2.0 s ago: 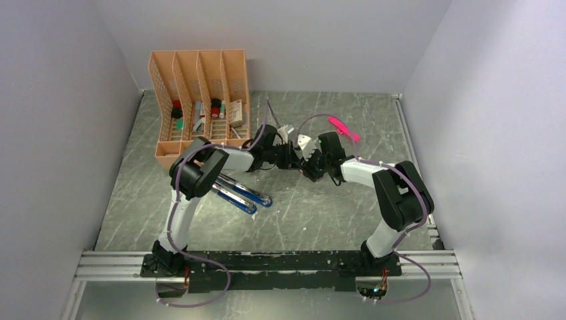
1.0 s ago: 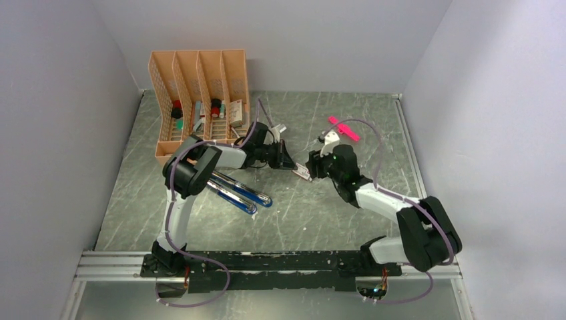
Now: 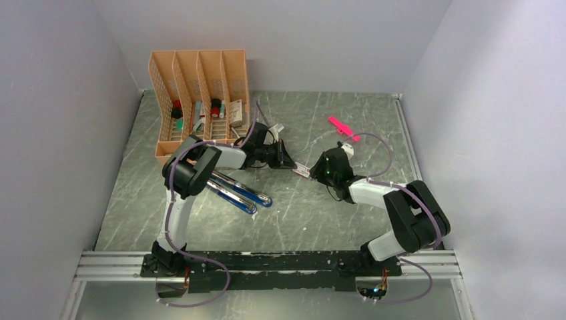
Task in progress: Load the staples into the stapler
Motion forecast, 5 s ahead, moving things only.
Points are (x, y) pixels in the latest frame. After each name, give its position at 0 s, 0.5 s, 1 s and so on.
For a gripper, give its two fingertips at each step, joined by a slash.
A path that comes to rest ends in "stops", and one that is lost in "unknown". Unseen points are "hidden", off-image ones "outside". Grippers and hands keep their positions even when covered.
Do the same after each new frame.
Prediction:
white and red staple box sleeve: (302, 171) (302, 171) (302, 171) (302, 171) (295, 158) (300, 157) stops
cardboard inner tray of staples: (304, 172) (304, 172) (304, 172) (304, 172) (317, 172) (314, 176) (310, 179) (303, 180) (297, 177) (292, 169) (292, 168)
silver staple strip: hidden hidden hidden hidden (318, 173) (315, 176) (311, 179) (304, 180) (298, 177) (294, 169) (294, 168)
robot's left gripper: (297, 168)/(297, 168) (297, 168)/(297, 168) (297, 168)/(297, 168) (297, 168)/(297, 168) (290, 157)/(290, 157) (295, 151)/(297, 150) (282, 142)/(293, 141) (254, 111)/(271, 112) (229, 118)/(248, 121) (220, 118)/(239, 120) (216, 120)/(234, 122)
robot's right gripper: (311, 170)/(319, 174) (313, 172)/(317, 173) (316, 174)/(317, 175) (316, 174)/(316, 174) (330, 176)/(330, 176) (323, 178)/(323, 178) (324, 179)/(324, 179) (312, 179)/(313, 179) (307, 174)/(307, 174) (301, 165)/(301, 165) (303, 165)/(307, 164)

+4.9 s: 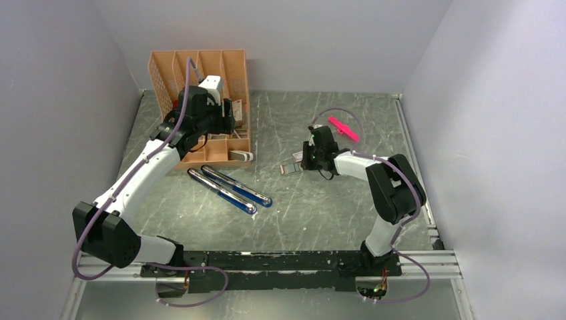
robot's right gripper: (302, 165)/(306, 165) (305, 153)/(314, 152) (285, 164)/(289, 163) (294, 165)/(298, 164) stops

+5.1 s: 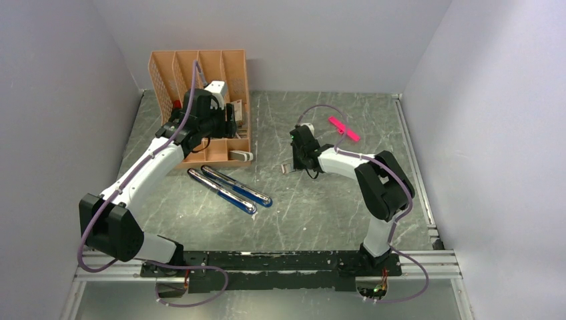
robot's right gripper: (296, 164)/(300, 163) (297, 163)/(300, 163) (296, 164)/(302, 164) (297, 165)/(300, 165) (298, 164)/(300, 164) (298, 161)/(300, 161) (297, 165)/(302, 165) (297, 166)/(301, 166) (297, 167)/(300, 167) (298, 164)/(300, 164) (287, 174)/(289, 174)

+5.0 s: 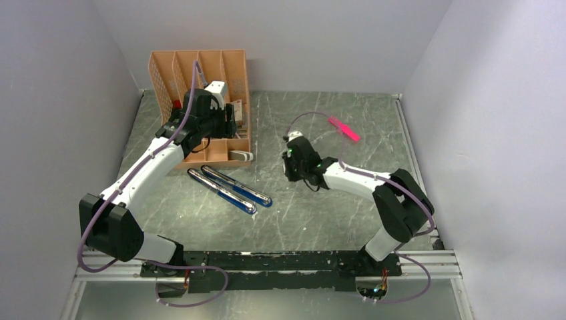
robot's left gripper: (221, 126)/(236, 128) (215, 138)/(236, 138) (210, 138)/(233, 136) stops
robot's right gripper: (287, 174)/(289, 173) (291, 187)/(303, 183) (296, 189)/(306, 187) (298, 192)/(306, 190) (304, 190)/(311, 189) (310, 189)/(311, 189) (306, 189)/(313, 188) (307, 191)/(312, 190) (307, 190)/(309, 190) (305, 184)/(306, 183) (297, 191)/(298, 190)

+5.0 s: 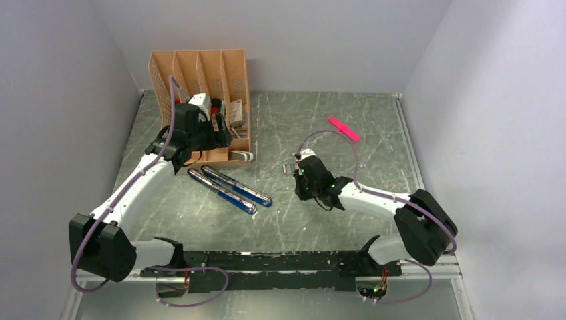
robot's left gripper: (210, 139)/(231, 137) (210, 139)/(231, 137) (210, 139)/(231, 137) (210, 139)/(231, 137) (210, 139)/(231, 137) (210, 139)/(231, 137) (211, 139)/(231, 137) (211, 139)/(231, 137) (211, 139)/(231, 137) (218, 133)/(236, 133) (234, 146)/(241, 157)
robot's right gripper: (297, 191)/(298, 190) (284, 197)/(286, 197) (280, 201)/(281, 200) (282, 200)/(286, 198) (284, 197)/(288, 196) (288, 194)/(293, 193) (301, 189)/(311, 187) (304, 193)/(314, 191) (305, 190)/(308, 190) (302, 179)/(304, 178) (285, 168)/(286, 167)

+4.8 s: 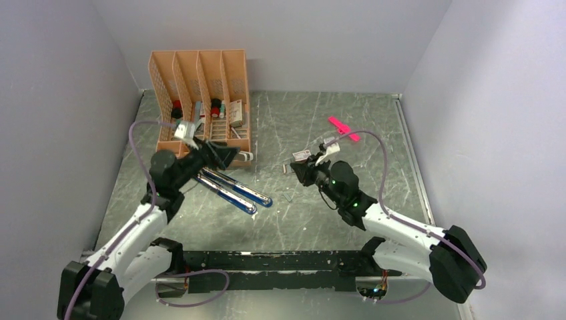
silver staple strip: hidden (280, 172) (278, 182) (273, 187) (273, 187) (273, 187) (273, 186) (276, 180) (279, 175) hidden hidden
robot's left gripper: (226, 142)/(239, 147) (246, 158)/(247, 172) (267, 168)/(266, 190) (276, 175)/(274, 194) (277, 184)/(276, 193) (278, 185)/(276, 194) (278, 188)/(277, 192) (278, 188)/(278, 191) (280, 175)/(280, 178) (283, 202)/(283, 205) (265, 222)/(265, 224)
robot's right gripper: (292, 163)/(295, 162) (281, 171)/(282, 169) (278, 183)/(278, 180) (274, 188)/(274, 185) (273, 189)/(274, 186) (273, 189)/(274, 186) (273, 190)/(274, 187) (275, 192)/(277, 183) (299, 175)/(309, 161) (332, 149)/(349, 154) (323, 157)/(340, 161)

